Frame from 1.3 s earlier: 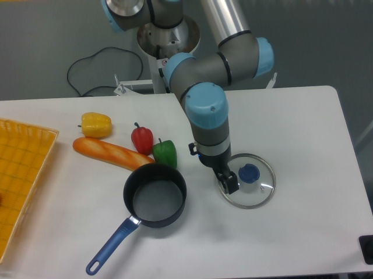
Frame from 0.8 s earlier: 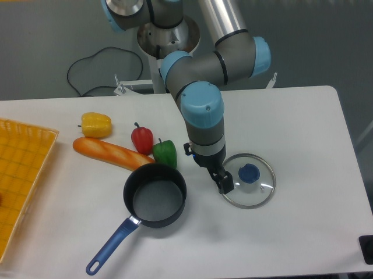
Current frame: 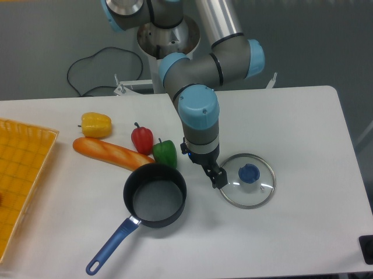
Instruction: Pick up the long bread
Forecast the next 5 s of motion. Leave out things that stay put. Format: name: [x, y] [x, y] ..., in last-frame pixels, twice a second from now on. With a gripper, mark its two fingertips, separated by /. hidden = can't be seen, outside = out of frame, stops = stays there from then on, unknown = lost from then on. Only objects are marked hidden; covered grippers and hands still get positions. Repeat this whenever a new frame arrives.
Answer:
gripper: [215, 185]/[196, 161] [212, 178]/[188, 160] [184, 178]/[160, 161] [154, 174]/[131, 156] [124, 176]/[102, 158] [114, 177]/[92, 158] [103, 176]/[83, 158] [91, 179]/[82, 155] [75, 177]/[74, 150] [78, 171]/[83, 144] [94, 160]/[99, 134]

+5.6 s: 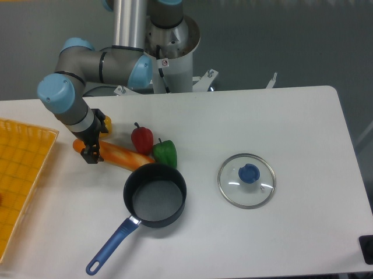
gripper: [101, 159]/[105, 133] [104, 159]/[108, 133] [105, 159]/[109, 133] [107, 160]/[110, 134] [107, 162]/[110, 136] [108, 162]/[111, 137] [108, 162]/[110, 141] [108, 157]/[108, 151] [107, 158]/[107, 155] [108, 159]/[108, 157] [112, 157]/[112, 154]

